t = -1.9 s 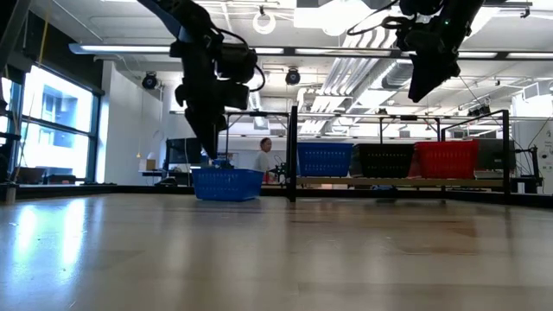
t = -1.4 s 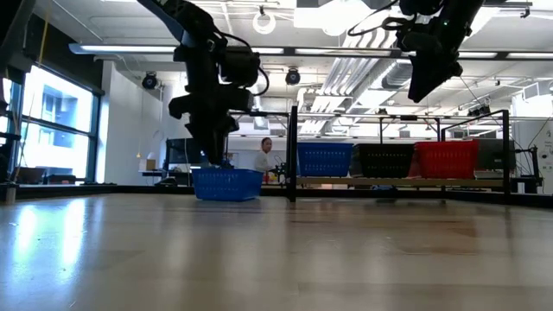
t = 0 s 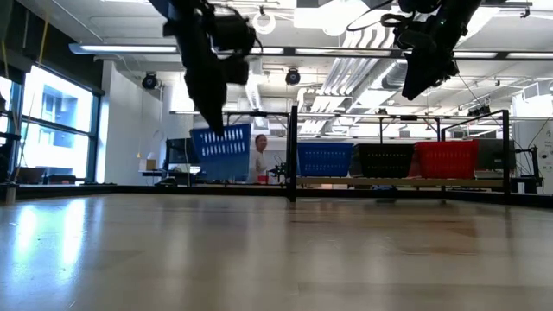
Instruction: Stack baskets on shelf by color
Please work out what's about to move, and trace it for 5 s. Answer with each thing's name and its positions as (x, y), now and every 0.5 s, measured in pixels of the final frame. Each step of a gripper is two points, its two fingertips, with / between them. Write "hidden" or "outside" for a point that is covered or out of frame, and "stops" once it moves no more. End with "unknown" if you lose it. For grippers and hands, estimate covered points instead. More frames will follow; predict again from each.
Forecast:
blue plastic basket: (221, 152) (246, 107) (270, 62) (292, 33) (306, 66) (320, 100) (320, 111) (318, 116) (318, 120) (319, 124) (319, 125)
left gripper: (219, 137)/(222, 135) (243, 96)/(246, 93) (267, 54)/(270, 51) (289, 27)/(292, 24) (305, 60)/(307, 56) (320, 92)/(323, 89) (322, 105)/(324, 102) (321, 111)/(323, 107) (321, 115)/(324, 111) (321, 118)/(324, 115) (322, 120)/(325, 116)

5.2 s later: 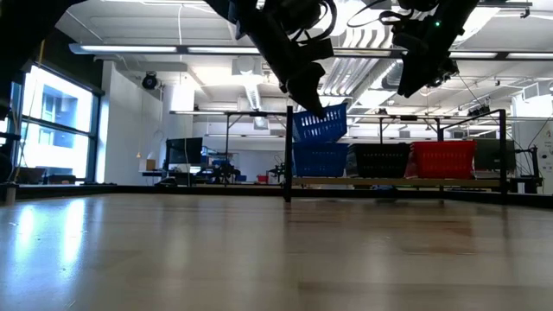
blue plastic basket: (320, 124) (321, 129) (321, 128) (321, 129) (321, 134) (321, 150) (321, 154) stops
left gripper: (322, 119)/(325, 116) (321, 119)/(324, 117) (324, 119)/(327, 116) (323, 117)/(326, 115) (324, 120)/(326, 118) (326, 129)/(329, 127) (331, 98)/(336, 95) (303, 84)/(309, 78) (252, 81)/(258, 71) (196, 81)/(198, 68) (170, 76)/(167, 63)
right gripper: (406, 98)/(398, 93) (406, 98)/(398, 93) (406, 98)/(398, 93) (407, 98)/(399, 93) (407, 98)/(399, 93) (407, 98)/(399, 93) (407, 98)/(399, 93) (407, 98)/(399, 93) (407, 98)/(398, 93) (390, 91)/(382, 85) (395, 35)/(391, 23)

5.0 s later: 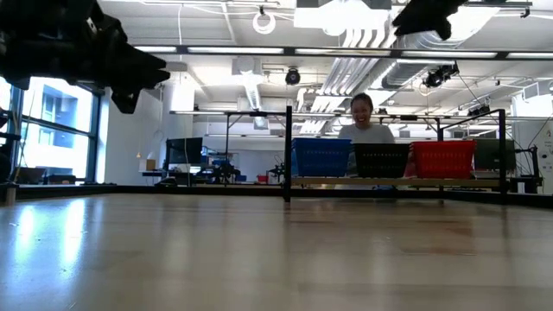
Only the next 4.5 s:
left gripper: (170, 76)/(167, 63) (163, 84)/(161, 71) stops
right gripper: (395, 35)/(391, 23) outside (438, 43)/(442, 29) (424, 105)/(426, 92) (420, 120)/(420, 109) stops

